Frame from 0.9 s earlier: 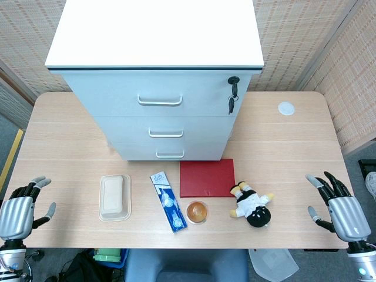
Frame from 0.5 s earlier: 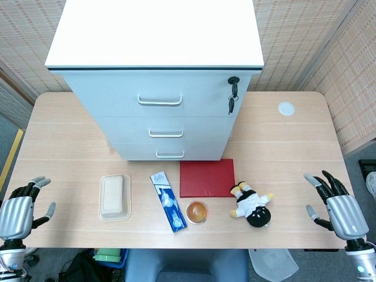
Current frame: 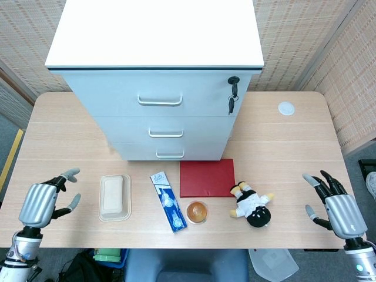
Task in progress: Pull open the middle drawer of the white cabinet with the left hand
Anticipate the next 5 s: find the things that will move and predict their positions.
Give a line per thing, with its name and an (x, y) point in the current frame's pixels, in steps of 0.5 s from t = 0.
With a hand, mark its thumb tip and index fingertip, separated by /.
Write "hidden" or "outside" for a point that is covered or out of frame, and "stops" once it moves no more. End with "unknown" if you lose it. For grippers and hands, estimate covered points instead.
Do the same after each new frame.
white middle drawer: (165, 130) (165, 130) (165, 130) (165, 130) (165, 131) (165, 136) (164, 140) (164, 144) (164, 147) stops
left robot hand: (79, 194)/(79, 170) (124, 178)/(133, 157) (149, 165)/(159, 143) (153, 156)/(162, 136) (156, 152)/(165, 135) (156, 160)/(166, 145) (156, 170)/(165, 155) (157, 180)/(167, 164) (157, 188)/(168, 173) (157, 196)/(168, 180) (140, 195)/(142, 193)
right robot hand: (307, 206)/(303, 175) (307, 206)/(303, 175) (308, 207)/(305, 176) (312, 208)/(309, 177) (315, 209)/(312, 178) stops

